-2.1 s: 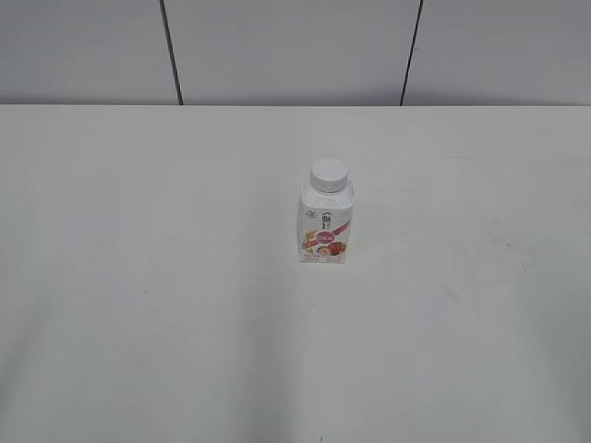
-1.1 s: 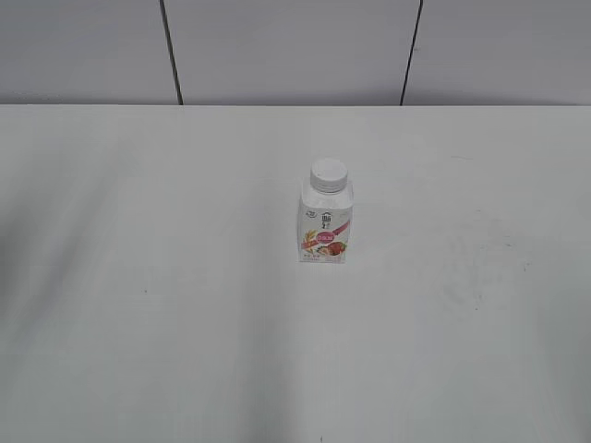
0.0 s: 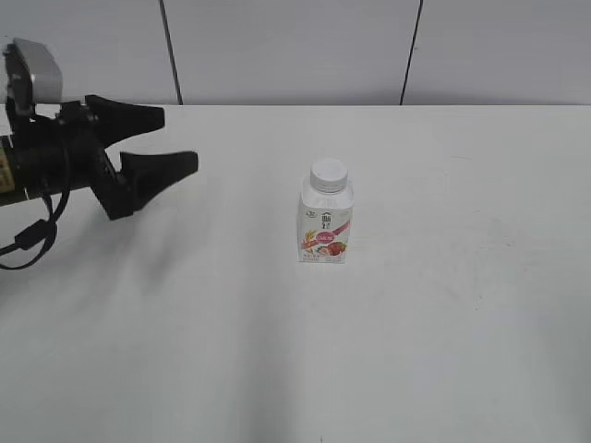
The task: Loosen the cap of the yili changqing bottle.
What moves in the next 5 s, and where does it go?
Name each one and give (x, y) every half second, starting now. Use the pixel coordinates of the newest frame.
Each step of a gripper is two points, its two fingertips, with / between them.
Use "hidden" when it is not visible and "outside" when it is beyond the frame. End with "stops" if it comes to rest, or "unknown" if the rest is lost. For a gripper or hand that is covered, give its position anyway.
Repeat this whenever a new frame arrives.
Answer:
white yogurt bottle: (326, 219) (326, 219) (326, 219) (326, 220) (322, 228) (305, 250) stops
white bottle cap: (329, 174) (329, 174) (329, 174) (329, 175) (325, 184) (310, 206) stops
robot's left gripper: (174, 125)/(195, 159) (256, 182)/(260, 220) (316, 188)/(320, 222) (338, 206)/(341, 232) (335, 217)/(337, 239) (317, 237)/(318, 262) stops
robot's right gripper: outside outside outside outside outside outside outside outside outside outside (525, 148)/(575, 160)

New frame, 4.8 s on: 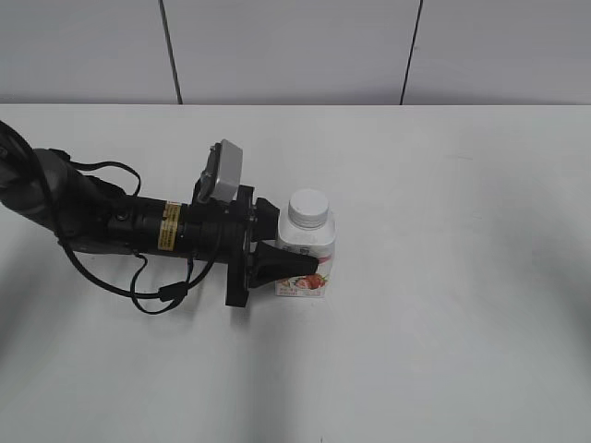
white bottle cap: (308, 207) (308, 207) (309, 206) (309, 205) (309, 204) (309, 204) (309, 204) (309, 205) (308, 206) (307, 197) (315, 165)
robot's right gripper: outside (395, 144)/(444, 158) (298, 155)/(349, 169) (288, 177)/(341, 192) (281, 197)/(333, 211) (286, 201)/(326, 212) (288, 206)/(324, 207) (300, 218)/(315, 199) (311, 225)/(309, 199) (316, 223)/(305, 196) (314, 182)/(311, 155)

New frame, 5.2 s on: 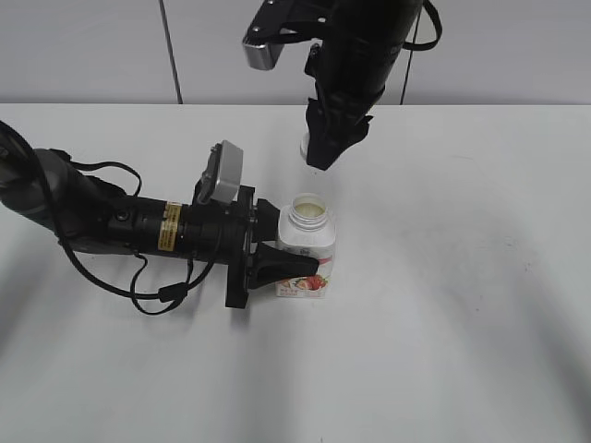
white bottle cap: (319, 149) (400, 148) (493, 197) (521, 245) stops
robot's left gripper: (318, 241)/(319, 266) (318, 241)/(319, 265) (317, 241)/(319, 265) (317, 240)/(319, 264) (317, 240)/(319, 264) (317, 239)/(319, 266) (320, 220)/(320, 266) (308, 121)/(319, 160) (134, 14)/(179, 35) (18, 55)/(75, 72) (20, 104)/(79, 110)
robot's right gripper: (319, 164)/(323, 138) (387, 131)/(406, 120) (486, 212)/(510, 215) (509, 242)/(535, 244) (503, 240)/(542, 244) (505, 218)/(543, 223) (525, 169)/(566, 174) (552, 139)/outside (580, 118)/outside (581, 112)/outside outside

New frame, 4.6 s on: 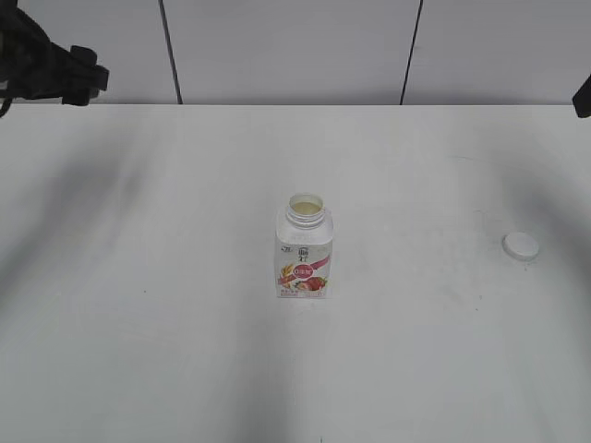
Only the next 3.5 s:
robot's left gripper: (29, 67)/(86, 79) (13, 126)/(72, 131) outside outside outside stops
robot's right gripper: (581, 112)/outside outside outside outside outside stops

